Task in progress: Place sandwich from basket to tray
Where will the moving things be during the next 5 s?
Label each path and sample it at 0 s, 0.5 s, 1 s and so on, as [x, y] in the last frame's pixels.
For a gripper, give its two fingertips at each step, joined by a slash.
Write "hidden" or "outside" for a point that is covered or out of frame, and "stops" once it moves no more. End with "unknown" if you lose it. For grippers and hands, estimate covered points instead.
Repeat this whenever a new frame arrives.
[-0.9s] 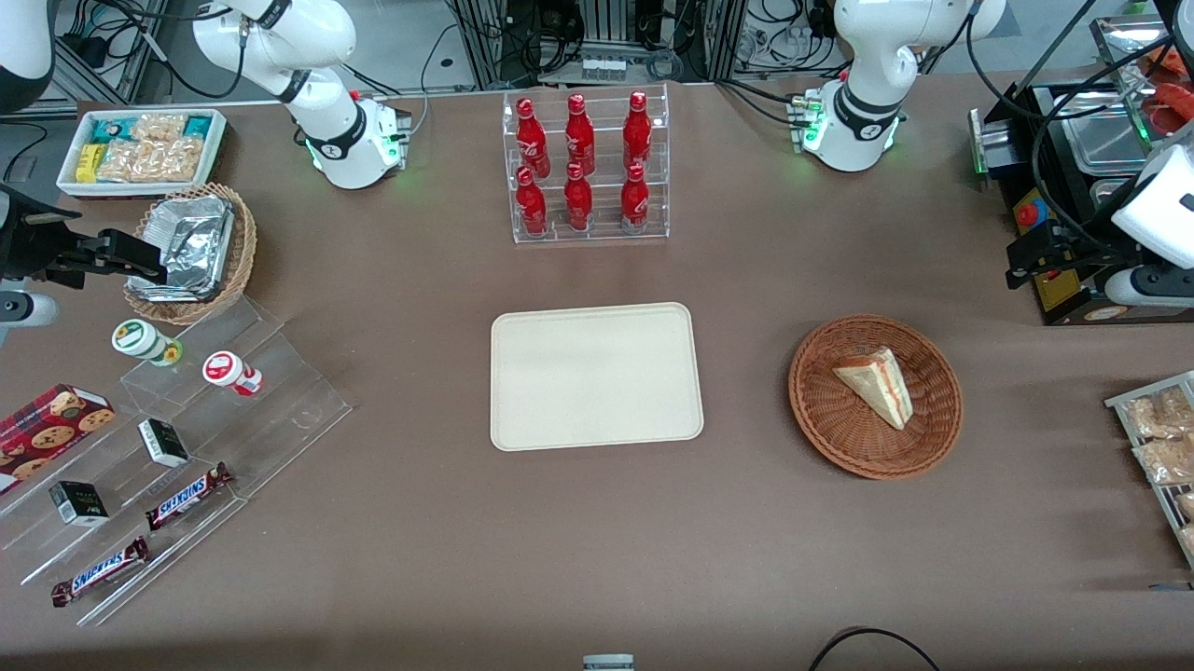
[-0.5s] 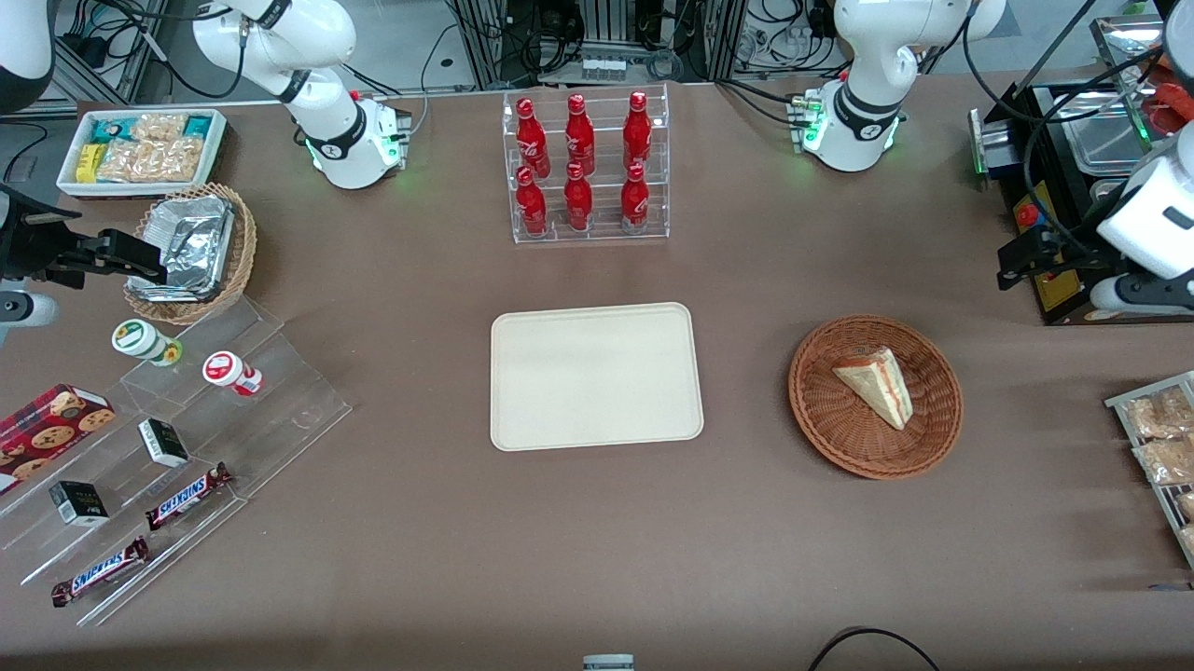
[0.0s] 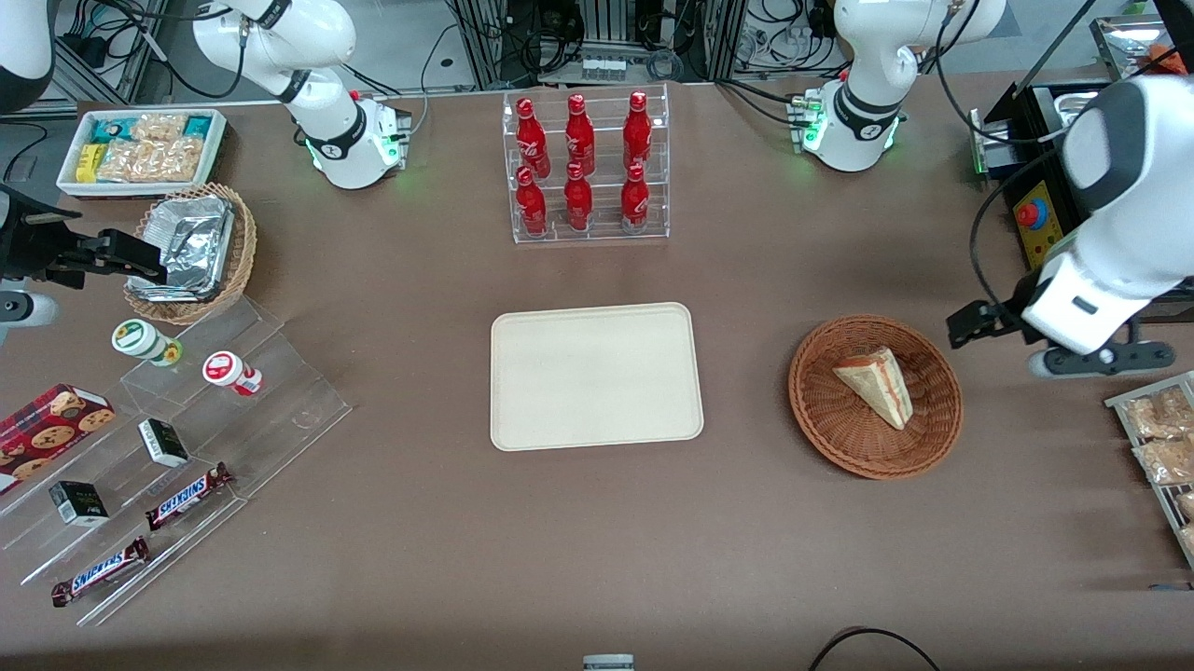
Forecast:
wedge sandwich: [877, 386] [877, 386] [877, 386] [877, 386] [877, 386] [871, 385] [817, 380] [764, 375] [703, 371] [634, 368] [598, 369]
gripper: [953, 344]/[1020, 338] [909, 370]/[964, 359] [871, 385]/[915, 362] [863, 380]/[905, 355] [862, 385]/[902, 359] [865, 384]/[887, 368] [877, 363]/[889, 355] [794, 349]/[805, 346] [669, 349]/[679, 349] [610, 353]/[619, 354] [596, 351]/[605, 352]

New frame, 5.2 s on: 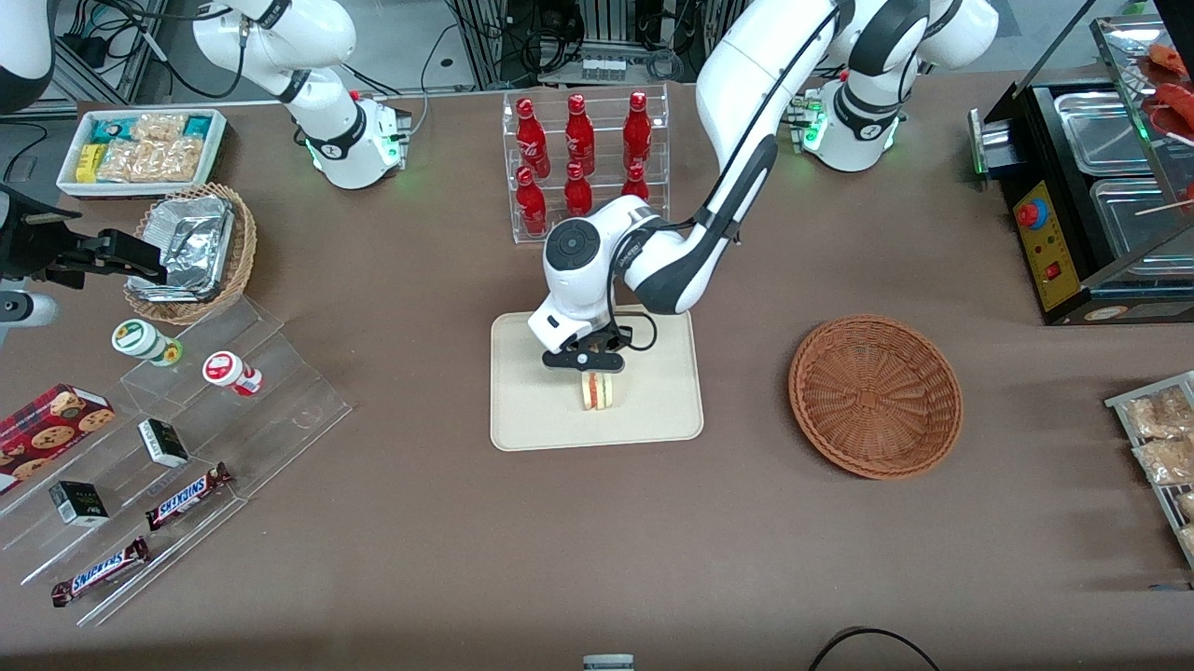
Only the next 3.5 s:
gripper: [593, 353]/[602, 354] [582, 355]/[609, 356] [579, 364]/[633, 359] [686, 348]/[748, 337] [834, 309]/[904, 305] [921, 287]/[994, 289] [963, 278]/[1040, 282] [997, 289]/[1077, 290]

